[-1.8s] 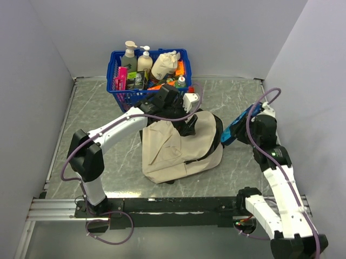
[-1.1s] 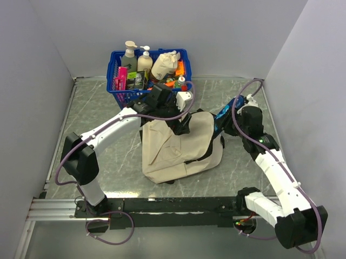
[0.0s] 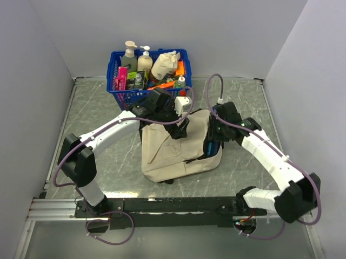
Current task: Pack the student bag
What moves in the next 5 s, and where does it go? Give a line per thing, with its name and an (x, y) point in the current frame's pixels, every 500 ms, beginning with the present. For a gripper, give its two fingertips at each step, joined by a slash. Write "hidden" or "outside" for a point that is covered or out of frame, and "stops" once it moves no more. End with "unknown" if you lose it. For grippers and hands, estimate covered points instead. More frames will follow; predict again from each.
blue pencil case: (212, 137) (209, 138) (209, 137) (209, 137) (205, 146) (205, 147) (204, 147) (204, 148) (207, 146) stops
robot's left gripper: (179, 123)/(187, 136) (179, 122)/(187, 136) (180, 123)/(187, 137) (195, 129)/(201, 144) (205, 126)/(212, 141) (213, 140)/(216, 156) (199, 136)/(197, 148) (153, 117)/(158, 130) (142, 132)/(149, 142) stops
robot's right gripper: (207, 138)/(215, 139) (204, 135)/(221, 136) (223, 125)/(229, 127) (215, 113)/(218, 115) (210, 126)/(212, 127) (218, 129)/(227, 134) (224, 128)/(232, 132) (177, 148)/(191, 137) (166, 170)/(170, 162) (170, 169)/(172, 164) (172, 169)/(173, 164)

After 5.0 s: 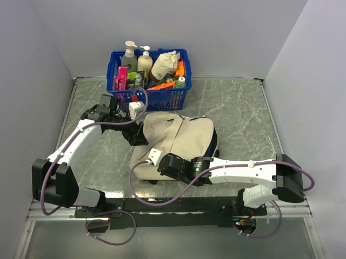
beige backpack: (174, 147) (174, 147) (174, 147) (181, 148) (185, 149) stops
robot's left gripper: (142, 133)/(148, 143) (143, 137)/(150, 147) (156, 144)/(160, 158) (172, 151)/(174, 168) (183, 151)/(185, 169) (182, 139)/(184, 160) (189, 148)/(191, 168) (193, 151)/(197, 170) (193, 151)/(199, 169) (191, 149)/(198, 167) (188, 151)/(196, 170)
robot's right gripper: (172, 169)/(174, 164) (174, 165)/(174, 165) (181, 159)/(181, 159) (190, 160)/(190, 160) (197, 162)/(197, 162) (201, 159)/(201, 159) (204, 159)/(204, 159) (208, 161)/(208, 161) (209, 159)/(209, 159) (209, 155)/(209, 155) (204, 151)/(204, 151)

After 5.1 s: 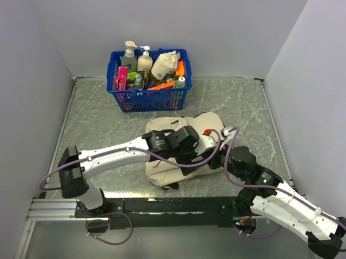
beige backpack: (185, 149) (185, 149) (185, 149) (185, 149) (185, 149) (185, 149) (185, 149) (181, 151) (177, 153) stops
robot's left gripper: (187, 153)/(195, 172) (191, 169)/(192, 190) (194, 171)/(195, 192) (196, 162)/(200, 179) (199, 164)/(201, 170) (201, 167)/(201, 167) (201, 170)/(201, 170) (196, 171)/(196, 171) (180, 178)/(180, 178) (187, 175)/(185, 183) (190, 175)/(189, 182)
robot's right gripper: (201, 152)/(201, 152) (201, 152)/(201, 152) (200, 150)/(200, 150) (200, 150)/(200, 150) (200, 151)/(200, 151) (202, 151)/(202, 151) (212, 150)/(212, 150) (214, 146)/(214, 146) (217, 127)/(217, 127) (210, 136)/(210, 136) (205, 141)/(209, 139)

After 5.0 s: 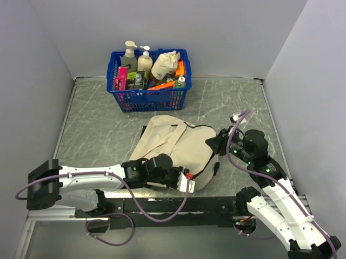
robot's left gripper: (190, 176)/(189, 183) (182, 157)/(184, 163) (180, 171)/(180, 174) (180, 175)/(180, 179) (181, 178)/(180, 183) (184, 176)/(184, 180) (184, 176)/(184, 181) (182, 178)/(181, 183) (185, 181)/(185, 182) (188, 183)/(188, 186) (189, 184)/(189, 184)
robot's right gripper: (206, 140)/(209, 139) (196, 157)/(200, 154) (191, 174)/(194, 170) (188, 174)/(193, 168) (189, 175)/(194, 169) (189, 177)/(191, 174) (190, 173)/(190, 173) (184, 168)/(184, 168) (184, 167)/(184, 167) stops

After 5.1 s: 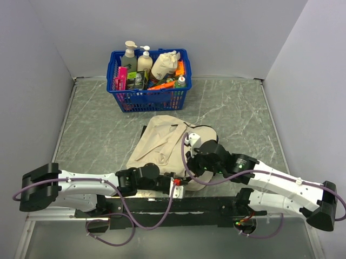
robot's left gripper: (188, 184)/(188, 184) (184, 182)/(184, 182) (178, 177)/(178, 180) (178, 167)/(179, 176) (179, 176)/(178, 184) (181, 176)/(181, 176) (176, 178)/(176, 178) (166, 179)/(166, 179) (178, 156)/(178, 165) (185, 181)/(184, 185) (187, 178)/(186, 182)
robot's right gripper: (185, 166)/(185, 166) (193, 169)/(193, 169) (192, 169)/(192, 169) (191, 172)/(191, 172) (191, 172)/(191, 172) (192, 172)/(192, 172) (209, 160)/(209, 160) (210, 144)/(210, 144) (198, 159)/(213, 152) (197, 162)/(208, 159) (193, 166)/(202, 162)

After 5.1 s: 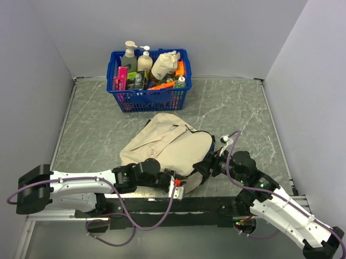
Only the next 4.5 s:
beige backpack: (169, 154) (169, 154) (169, 154) (169, 154) (169, 154) (169, 154) (169, 153) (169, 153) (167, 152) (176, 149)
robot's left gripper: (187, 178)/(186, 182) (187, 177)/(186, 180) (187, 177)/(187, 180) (187, 177)/(187, 180) (188, 177)/(187, 180) (188, 178)/(187, 182) (187, 181)/(187, 181) (185, 180)/(185, 180) (176, 184)/(176, 184) (156, 195)/(156, 195)
robot's right gripper: (193, 165)/(200, 162) (193, 166)/(196, 165) (194, 169)/(197, 167) (195, 169)/(195, 169) (197, 169)/(197, 169) (197, 169)/(197, 169) (200, 168)/(200, 168) (205, 156)/(205, 156) (211, 141)/(211, 141) (225, 124)/(225, 124)

